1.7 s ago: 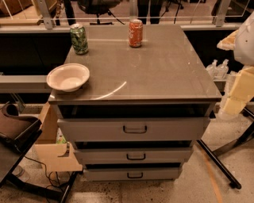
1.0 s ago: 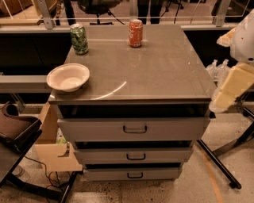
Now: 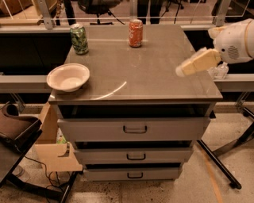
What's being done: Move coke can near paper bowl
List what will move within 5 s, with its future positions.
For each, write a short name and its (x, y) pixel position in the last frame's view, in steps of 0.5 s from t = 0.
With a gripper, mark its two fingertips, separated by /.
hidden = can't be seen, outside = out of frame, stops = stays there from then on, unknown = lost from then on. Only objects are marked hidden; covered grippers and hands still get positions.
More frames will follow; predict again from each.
robot gripper: (178, 73)/(184, 64) (172, 56)/(178, 48) (168, 50)/(174, 43) (162, 48)/(168, 41) (150, 40)/(156, 34) (146, 34)/(151, 29) (141, 30)/(146, 25) (135, 27)/(140, 22) (123, 27)/(129, 23) stops

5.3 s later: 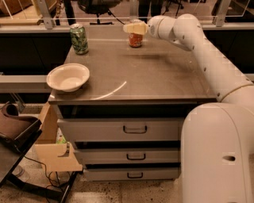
red coke can: (136, 33) (136, 33) (136, 33) (135, 33) (133, 34) (131, 34) (131, 34) (130, 34) (129, 34) (130, 31) (135, 23)
robot gripper: (125, 28)/(130, 23) (124, 29)/(129, 24) (121, 32)/(127, 27) (119, 34)/(126, 29) (121, 33)/(129, 28) (122, 32)/(129, 28) (122, 32)/(129, 29) (121, 32)/(128, 29) (120, 32)/(127, 29) (122, 29)/(129, 26) (126, 21)/(132, 18)

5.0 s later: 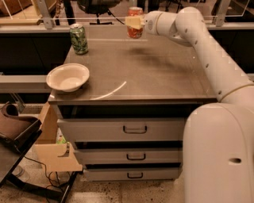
red coke can: (135, 23) (139, 17) (142, 19) (139, 30) (136, 40) (128, 47) (123, 53) (118, 57) (111, 60) (108, 61) (106, 62)
robot gripper: (126, 21)/(132, 18) (130, 15)/(135, 13) (132, 17)/(137, 13) (128, 29)/(134, 24) (125, 41)/(130, 35) (117, 48)/(122, 41) (112, 55)/(116, 48) (108, 60)/(112, 52) (102, 62)/(105, 55) (99, 63)/(102, 56) (97, 64)/(100, 57)

